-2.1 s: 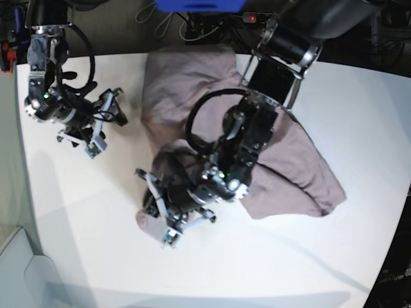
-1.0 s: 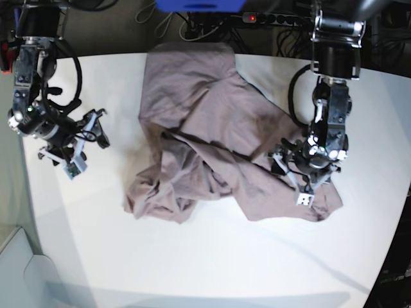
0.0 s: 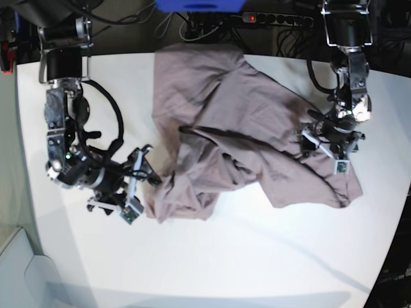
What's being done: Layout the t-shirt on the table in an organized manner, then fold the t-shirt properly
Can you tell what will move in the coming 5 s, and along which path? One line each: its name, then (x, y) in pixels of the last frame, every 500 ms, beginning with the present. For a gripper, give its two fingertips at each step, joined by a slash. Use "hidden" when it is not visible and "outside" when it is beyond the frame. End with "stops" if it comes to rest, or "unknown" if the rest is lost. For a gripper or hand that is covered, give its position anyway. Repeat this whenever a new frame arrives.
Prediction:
mauve t-shirt: (241, 135) (245, 132) (245, 132) (240, 135) (239, 146) (255, 146) (252, 142) (253, 139) (244, 133) (228, 125) (223, 121)
robot's left gripper: (327, 148)/(304, 147) (322, 137)/(299, 136) (321, 135)/(298, 134) (321, 134)/(298, 133) (318, 131)/(294, 129) (317, 122)/(293, 120) (328, 116)/(303, 114) (330, 149)/(307, 153) (370, 139)/(351, 146) (392, 112)/(375, 122) (340, 164)/(316, 164)
robot's right gripper: (159, 183)/(140, 200) (206, 172)/(189, 192) (202, 180)/(186, 197) (196, 186)/(194, 187) (244, 239)/(242, 241) (266, 209)/(250, 235) (174, 161)/(173, 161) (183, 143)/(183, 144) (142, 147)/(142, 147) (104, 133)/(104, 133) (123, 152)/(122, 152)

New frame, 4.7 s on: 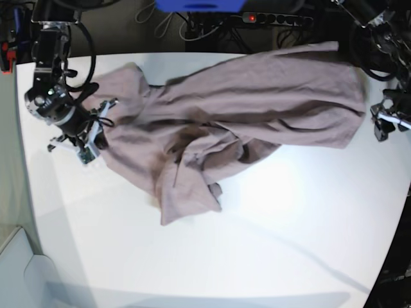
mauve t-shirt: (222, 122) (224, 120) (226, 118) (228, 117) (228, 117) (228, 117) (228, 117) (228, 117) (228, 117) (231, 121) (232, 127)
robot's left gripper: (398, 129)/(379, 137) (305, 146)/(282, 143) (350, 147)/(330, 148) (386, 152)/(365, 156) (254, 172)/(230, 154) (235, 175)/(218, 151) (218, 176)/(202, 150) (207, 157)/(196, 132) (205, 157)/(200, 146) (242, 180)/(241, 179) (274, 214)/(273, 214)
robot's right gripper: (107, 145)/(106, 145) (131, 140)/(131, 140) (128, 140)/(128, 140) (122, 136)/(121, 137) stops

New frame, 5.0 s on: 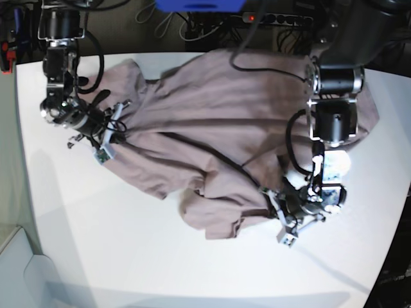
mauve t-shirt: (232, 127) (232, 127) (231, 127) (231, 127) (228, 126) (222, 122) (222, 122) (222, 119) (222, 119) (219, 119) (196, 128)
robot's left gripper: (274, 214)/(273, 214) (307, 227)/(295, 222) (295, 195)/(282, 188) (280, 143)/(269, 135) (330, 151)/(318, 147) (330, 151)/(318, 147) (330, 155)/(318, 151) (330, 166)/(318, 162) (319, 172)/(306, 166) (311, 128)/(298, 122) (314, 132)/(301, 126)
robot's right gripper: (123, 138)/(123, 138) (119, 134)/(118, 134) (114, 135)/(113, 135) (118, 142)/(118, 142) (110, 129)/(110, 129) (110, 123)/(110, 124) (128, 158)/(127, 158) (110, 106)/(109, 106) (121, 150)/(121, 151) (173, 171)/(172, 171) (115, 204)/(114, 204)

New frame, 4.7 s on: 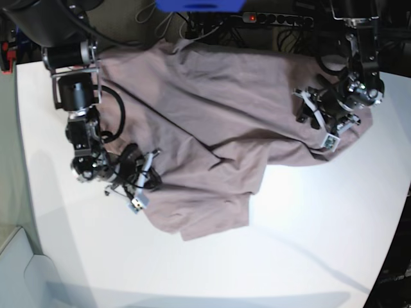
mauve t-shirt: (213, 121) (185, 133) (193, 133) (204, 134) (220, 137) (236, 140) (257, 140) (265, 140) stops
robot's left gripper: (311, 126)/(299, 120) (314, 136)/(301, 130) (299, 145)/(287, 141) (354, 164)/(343, 162) (360, 194)/(348, 191) (318, 171)/(305, 166) (356, 160)/(345, 158) stops
robot's right gripper: (159, 180)/(159, 180) (91, 219)/(91, 219) (121, 209)/(120, 210) (97, 186)/(96, 186) (101, 172)/(101, 172) (113, 146)/(113, 147) (137, 145)/(137, 145) (158, 152)/(157, 152) (151, 145)/(151, 145) (103, 140)/(103, 141) (152, 186)/(151, 186)

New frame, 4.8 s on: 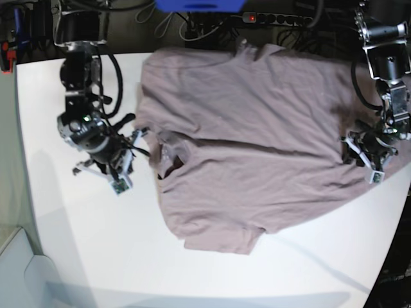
mauve t-shirt: (262, 138) (262, 138) (262, 138) (261, 138) (261, 138) (261, 138) (263, 138) (275, 136) (283, 135) (269, 136) (210, 140)
robot's left gripper: (355, 161)/(343, 159) (357, 158)/(345, 154) (356, 158)/(344, 154) (355, 155)/(344, 151) (355, 154)/(343, 150) (354, 152)/(343, 148) (354, 151)/(343, 147) (390, 146)/(378, 143) (385, 154)/(373, 152) (380, 164)/(368, 161) (347, 166)/(334, 161)
robot's right gripper: (134, 173)/(133, 173) (151, 188)/(150, 188) (171, 210)/(153, 220) (178, 192)/(161, 200) (168, 197)/(167, 197) (210, 186)/(207, 192) (220, 191)/(211, 209) (169, 187)/(156, 201) (193, 179)/(184, 191) (196, 177)/(195, 178) (98, 200)/(97, 201)

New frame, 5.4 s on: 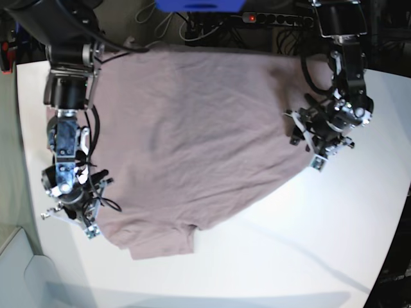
mauve t-shirt: (183, 140) (196, 144) (209, 148) (212, 154) (212, 160) (212, 166) stops
robot's left gripper: (307, 148)/(294, 142) (307, 139)/(294, 132) (322, 188)/(310, 184) (341, 176)/(329, 170) (323, 133)/(311, 128) (322, 179)/(310, 177) (346, 159)/(333, 151) (381, 125)/(360, 120) (368, 114)/(342, 108) (347, 112)/(346, 111) (346, 111)/(345, 111)
robot's right gripper: (88, 214)/(87, 214) (89, 172)/(88, 173) (94, 131)/(93, 132) (112, 132)/(111, 133) (119, 177)/(118, 177) (82, 167)/(80, 168) (124, 105)/(110, 115) (133, 99)/(118, 110) (132, 94)/(118, 104) (134, 82)/(120, 92) (148, 70)/(134, 81)

